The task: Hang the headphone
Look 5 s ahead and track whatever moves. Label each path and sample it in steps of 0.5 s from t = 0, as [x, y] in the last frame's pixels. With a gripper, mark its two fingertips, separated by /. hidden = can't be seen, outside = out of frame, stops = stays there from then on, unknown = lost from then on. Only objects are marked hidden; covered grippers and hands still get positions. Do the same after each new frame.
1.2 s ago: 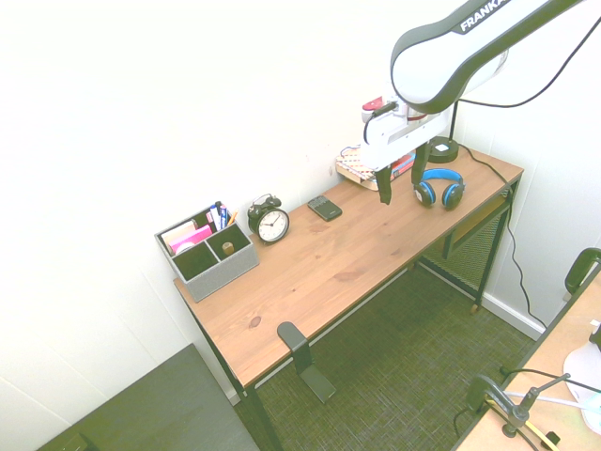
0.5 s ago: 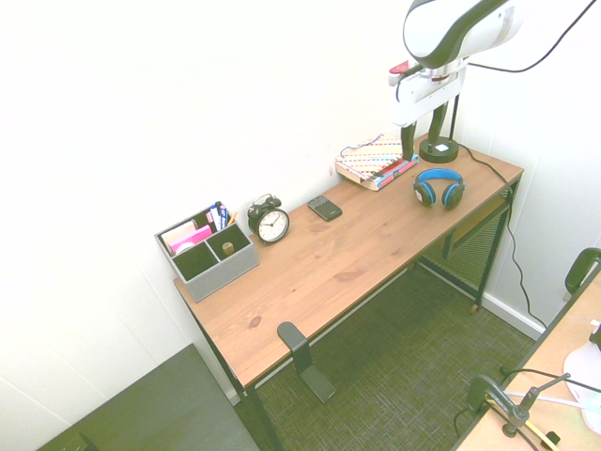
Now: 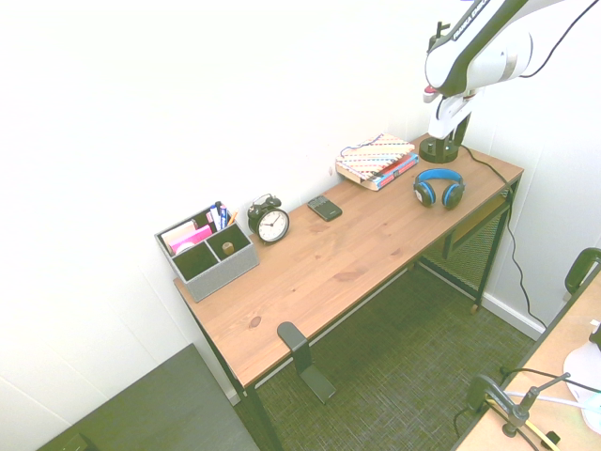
blue and black headphones: [439, 189] [439, 189] [439, 189] [438, 188] [436, 183] [435, 177] [428, 180] [391, 239] [353, 297] [333, 340] [332, 363]
robot gripper: [439, 162]/[457, 146] [444, 175]/[460, 159] [442, 182]/[457, 168] [442, 177]/[452, 170] [444, 169]/[451, 163] [445, 162]/[450, 157] [440, 162]/[444, 158] [398, 211]/[401, 206] [355, 261]/[358, 255] [331, 300]/[334, 293] [327, 326]/[330, 319]

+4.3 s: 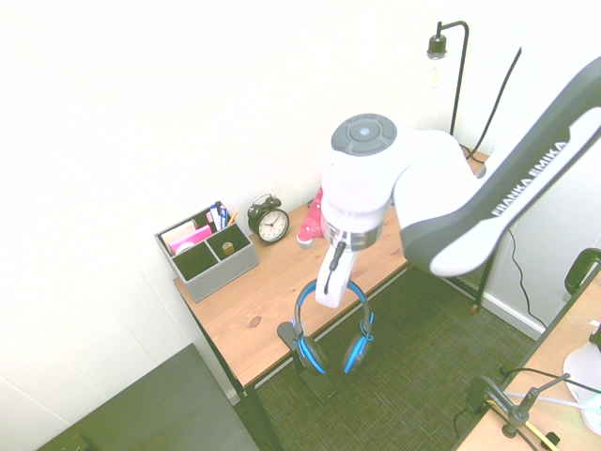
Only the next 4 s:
blue and black headphones: [333, 329] [332, 352] [331, 376] [330, 398] [323, 402] [316, 406] [315, 406] [322, 406] [328, 405]
robot gripper: [332, 288]/[335, 281] [329, 314]/[332, 307] [325, 340]/[328, 333] [321, 364]/[325, 356] [315, 363]/[332, 342] [309, 362]/[339, 327] [315, 295]/[345, 264] [375, 164]/[404, 145] [410, 136]/[439, 119]

